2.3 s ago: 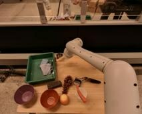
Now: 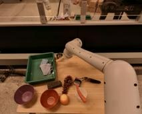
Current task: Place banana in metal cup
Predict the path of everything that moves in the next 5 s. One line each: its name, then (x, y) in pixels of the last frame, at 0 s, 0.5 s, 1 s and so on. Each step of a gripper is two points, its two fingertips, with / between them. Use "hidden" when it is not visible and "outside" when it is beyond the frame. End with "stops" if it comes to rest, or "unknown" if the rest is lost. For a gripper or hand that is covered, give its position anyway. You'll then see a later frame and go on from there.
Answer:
robot's right gripper: (64, 57)/(63, 56) (64, 57)/(63, 56) (63, 56)/(63, 55) (63, 55)/(63, 54) (62, 53)/(62, 52) (62, 52)/(61, 51) (61, 51)/(61, 50) (62, 51)/(61, 50) (62, 51)/(61, 50) (61, 52)/(60, 49) (63, 55)/(58, 46)

